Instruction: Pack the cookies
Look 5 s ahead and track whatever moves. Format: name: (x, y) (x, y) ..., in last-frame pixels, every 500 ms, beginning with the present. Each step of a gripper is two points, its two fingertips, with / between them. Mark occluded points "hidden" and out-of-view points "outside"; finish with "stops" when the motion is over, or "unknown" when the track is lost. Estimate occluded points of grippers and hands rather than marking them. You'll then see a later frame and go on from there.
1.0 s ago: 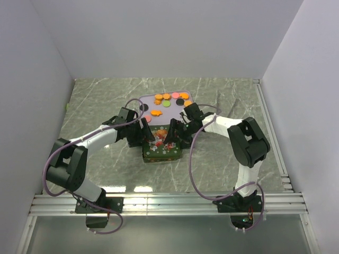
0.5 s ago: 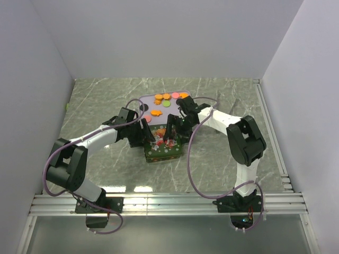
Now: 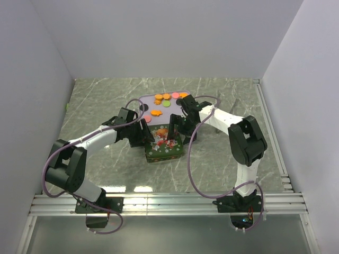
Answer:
robot's left gripper: (144, 145)/(154, 140) (144, 145)/(152, 141) (143, 145)/(151, 141) (142, 145)/(152, 140) (142, 144)/(155, 139) (142, 145)/(152, 141) (143, 146)/(148, 143) (139, 151)/(151, 144) (133, 152)/(146, 144) (124, 138)/(139, 131) (94, 106)/(113, 96)
robot's right gripper: (168, 139)/(183, 143) (170, 133)/(185, 138) (188, 133)/(195, 136) (185, 140)/(187, 140) (179, 143)/(180, 143) (178, 143)/(179, 143) (179, 144)/(179, 144) (179, 144)/(179, 144) (179, 144)/(183, 145) (189, 132)/(199, 135) (198, 112)/(214, 115)

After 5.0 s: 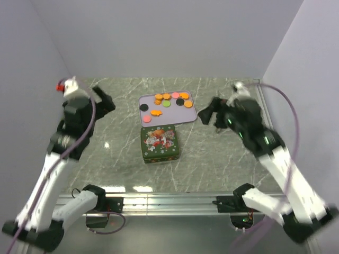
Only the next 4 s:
robot's left gripper: (91, 106)/(110, 97) (88, 136)/(106, 130) (87, 132)/(106, 126) (90, 130)/(107, 124) (95, 122)/(112, 118) stops
robot's right gripper: (200, 113)/(216, 115) (214, 126)/(231, 125) (211, 128)/(228, 127) (210, 130)/(227, 129) (217, 128)/(235, 130) (228, 124)/(245, 129) (223, 119)/(240, 121) stops

